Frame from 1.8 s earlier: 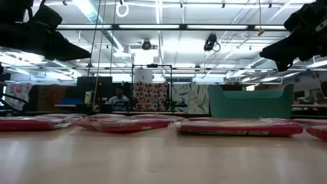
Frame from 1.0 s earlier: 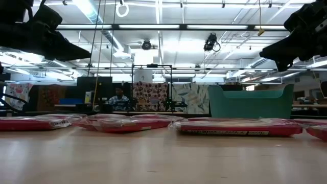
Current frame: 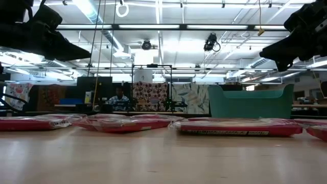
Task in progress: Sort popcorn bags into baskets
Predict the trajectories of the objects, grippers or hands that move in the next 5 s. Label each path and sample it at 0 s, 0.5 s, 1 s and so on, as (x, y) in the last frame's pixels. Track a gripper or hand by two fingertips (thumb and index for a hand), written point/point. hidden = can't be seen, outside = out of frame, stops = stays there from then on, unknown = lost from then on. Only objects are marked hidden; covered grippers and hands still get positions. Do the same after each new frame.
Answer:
robot's left gripper: (91, 56)/(90, 54) (92, 54)/(91, 52) (93, 45)/(92, 41) (85, 32)/(81, 24) (94, 66)/(92, 60) (112, 74)/(113, 69) (139, 89)/(142, 82) (112, 111)/(109, 103) (92, 100)/(74, 105) (94, 114)/(76, 127) (90, 120)/(82, 126)
robot's right gripper: (262, 52)/(259, 55) (262, 52)/(259, 55) (262, 52)/(259, 55) (258, 51)/(256, 53) (258, 11)/(256, 15) (244, 31)/(242, 35) (221, 43)/(220, 45) (198, 67)/(197, 68) (181, 77)/(181, 77) stops

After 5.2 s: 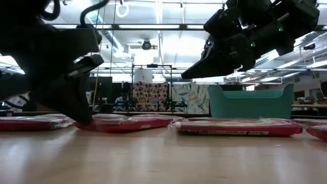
red popcorn bag: (123, 124) (143, 99) (172, 77) (198, 56) (212, 41) (230, 38) (238, 44) (247, 44) (246, 53) (244, 63) (236, 70)
robot's left gripper: (91, 122)/(90, 122) (123, 74)/(123, 74) (163, 40)/(163, 40) (192, 30)/(192, 30) (201, 19)/(201, 19) (218, 23)/(218, 23) (221, 31)/(221, 31) (232, 27)/(232, 27) (229, 50)/(229, 50) (232, 47)/(232, 47) (228, 52)/(228, 52)
robot's right gripper: (183, 76)/(182, 76) (190, 70)/(190, 69) (220, 53)/(219, 53) (250, 60)/(248, 59) (251, 55)/(251, 54) (253, 53)/(253, 52) (258, 50)/(257, 50) (259, 51)/(258, 52) (258, 50)/(257, 50) stops

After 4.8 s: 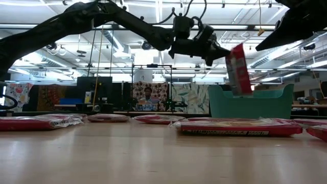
robot's left gripper: (230, 52)/(230, 52) (224, 53)/(225, 53) (220, 58)/(221, 58) (201, 49)/(200, 47) (160, 64)/(159, 63) (152, 64)/(151, 62) (124, 82)/(122, 81) (82, 100)/(76, 100) (86, 96)/(75, 100) (76, 115)/(67, 117) (91, 111)/(85, 115)
robot's right gripper: (257, 49)/(256, 50) (257, 50)/(256, 50) (258, 51)/(256, 51) (257, 51)/(256, 51) (253, 45)/(253, 46) (247, 46)/(246, 47) (247, 48)/(246, 48) (240, 49)/(239, 49) (231, 52)/(230, 52) stops

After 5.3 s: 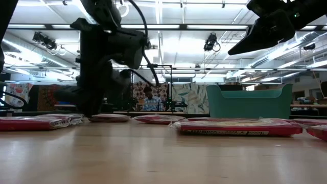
red popcorn bag: (109, 118) (111, 118) (111, 117) (129, 101) (132, 118) (132, 118) (132, 118) (132, 118) (138, 112) (176, 85) (208, 60)
robot's left gripper: (94, 114)/(87, 119) (96, 118)/(89, 123) (95, 119)/(95, 120) (125, 82)/(125, 82) (146, 68)/(146, 68) (137, 97)/(134, 102) (135, 111)/(132, 121) (132, 115)/(131, 122) (135, 109)/(135, 109) (179, 58)/(179, 58) (195, 38)/(195, 38)
robot's right gripper: (229, 53)/(228, 53) (229, 53)/(228, 53) (229, 53)/(228, 53) (229, 52)/(228, 53) (233, 60)/(232, 61) (233, 57)/(231, 58) (232, 56)/(231, 57) (232, 56)/(231, 57) (232, 56)/(231, 57) (233, 56)/(231, 57) (231, 52)/(229, 53)

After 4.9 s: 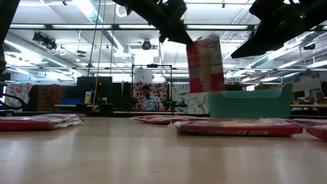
red popcorn bag: (205, 65) (217, 48) (235, 46) (241, 55) (236, 65) (226, 81) (220, 87) (219, 91) (223, 92) (218, 93) (217, 94)
human hand: outside outside outside outside outside outside (242, 8)/(251, 4) (226, 12)/(236, 7) outside outside outside
robot's left gripper: (193, 43)/(193, 43) (199, 25)/(199, 25) (218, 28)/(218, 28) (224, 40)/(224, 40) (223, 48)/(224, 48) (217, 62)/(217, 62) (211, 73)/(211, 73) (211, 77)/(211, 78) (219, 64)/(220, 66) (219, 61)/(220, 62) (203, 65)/(203, 65)
robot's right gripper: (232, 55)/(231, 56) (229, 45)/(227, 46) (236, 30)/(233, 32) (267, 29)/(261, 32) (272, 13)/(266, 17) (271, 15)/(265, 19) (270, 16)/(265, 20) (270, 16)/(265, 20) (268, 17)/(263, 21) (265, 17)/(261, 20) (251, 32)/(250, 33)

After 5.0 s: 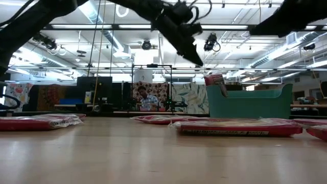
red popcorn bag: (217, 94) (217, 94) (217, 94) (219, 92) (223, 90) (228, 89) (239, 93) (250, 97) hidden hidden hidden
robot's left gripper: (203, 63)/(203, 63) (190, 35)/(190, 35) (165, 44)/(165, 44) (146, 43)/(146, 43) (139, 41)/(139, 41) (137, 45)/(138, 45) (137, 46)/(137, 46) (137, 46)/(137, 45) (137, 45)/(138, 44) (136, 50)/(136, 49) (146, 57)/(146, 56)
robot's right gripper: (249, 35)/(248, 36) (230, 63)/(232, 62) (218, 75)/(224, 71) (214, 82)/(219, 79) (217, 77)/(218, 77) (224, 70)/(224, 69) (250, 70)/(251, 70) (253, 84)/(253, 83) (228, 78)/(233, 77) (222, 70)/(223, 72) (257, 91)/(253, 92)

